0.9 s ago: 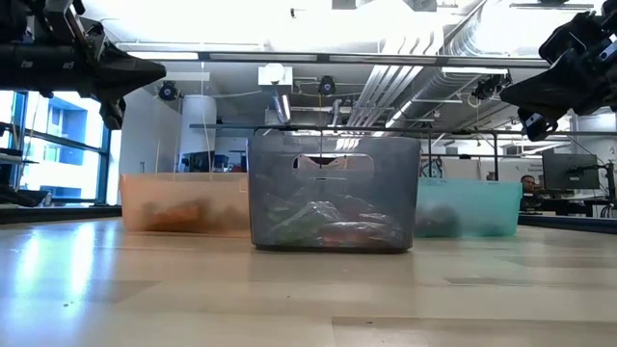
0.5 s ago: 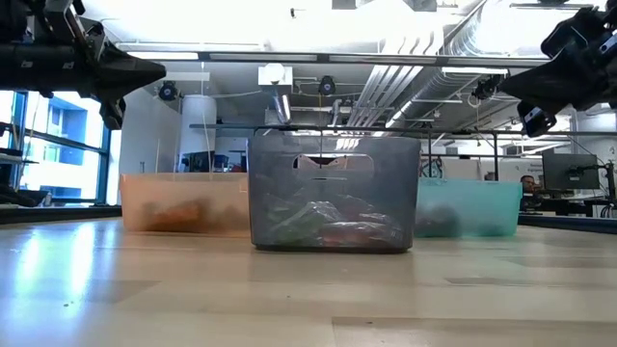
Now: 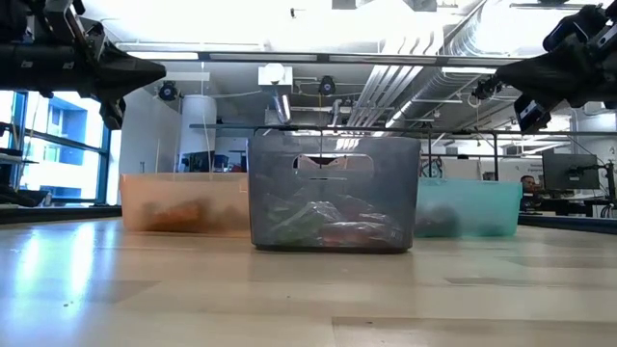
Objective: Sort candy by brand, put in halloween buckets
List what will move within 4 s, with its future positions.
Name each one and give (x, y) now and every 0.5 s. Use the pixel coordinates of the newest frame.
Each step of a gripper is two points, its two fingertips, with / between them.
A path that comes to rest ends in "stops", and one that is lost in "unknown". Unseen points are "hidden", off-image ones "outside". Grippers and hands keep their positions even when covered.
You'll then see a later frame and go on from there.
robot's left gripper: (166, 73)/(166, 72) (166, 73)/(166, 72) (158, 69)/(158, 68) (152, 79)/(152, 79) stops

